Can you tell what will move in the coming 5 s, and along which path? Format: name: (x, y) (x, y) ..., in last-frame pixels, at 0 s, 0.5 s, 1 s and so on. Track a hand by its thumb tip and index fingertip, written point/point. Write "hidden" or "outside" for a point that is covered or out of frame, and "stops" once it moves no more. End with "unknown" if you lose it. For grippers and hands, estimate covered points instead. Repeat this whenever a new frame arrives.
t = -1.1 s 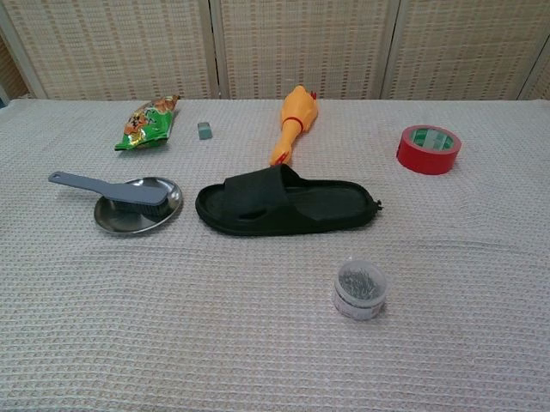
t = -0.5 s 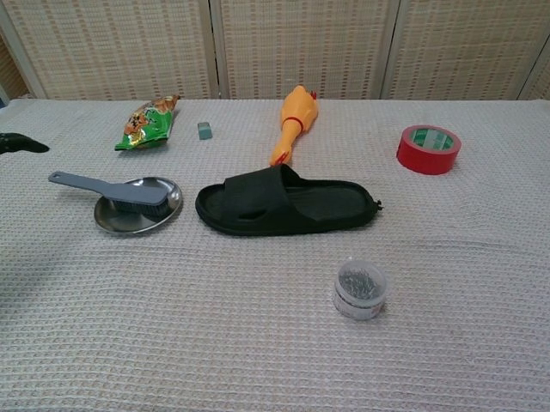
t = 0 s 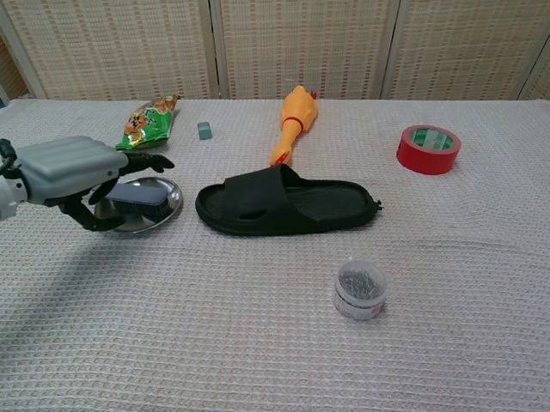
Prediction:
grey shoe brush: (119, 194) (119, 194) (118, 194) (116, 194) (116, 193) (125, 187) (158, 167) (187, 162) (194, 165) (223, 171) (233, 173)
left hand: (125, 221)/(174, 166) (128, 212)/(171, 174) (123, 207)/(155, 184) (123, 206)/(149, 187) (125, 205)/(147, 185) (133, 197)/(155, 176) (165, 178)/(187, 154) (194, 172)/(212, 148) (200, 177)/(219, 151) (219, 191)/(248, 157) (228, 192)/(256, 160)
right hand: outside outside outside outside outside outside (480, 190)/(428, 167) (404, 202)/(364, 192) (403, 223)/(349, 197) (394, 221)/(340, 202) (391, 225)/(338, 204)

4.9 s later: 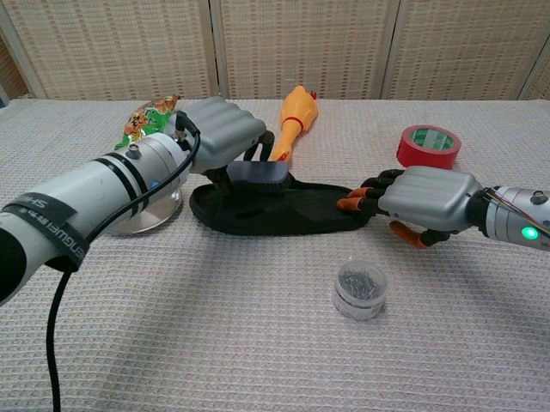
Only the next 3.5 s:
grey shoe brush: (240, 174) (220, 170) (246, 177) (219, 171) (177, 172) (112, 183) (107, 200) (121, 200)
left hand: (234, 194)/(263, 161) (215, 191)/(243, 158) (237, 200)/(271, 167) (217, 190)/(244, 159) (181, 185)/(203, 160) (114, 198)/(138, 173) (108, 213)/(134, 189) (122, 211)/(169, 174)
right hand: (390, 225)/(338, 204) (393, 224)/(339, 204) (396, 225)/(342, 205) (400, 219)/(346, 199) (415, 183)/(357, 149) (447, 125)/(384, 63) (449, 123)/(386, 59) (452, 125)/(388, 62)

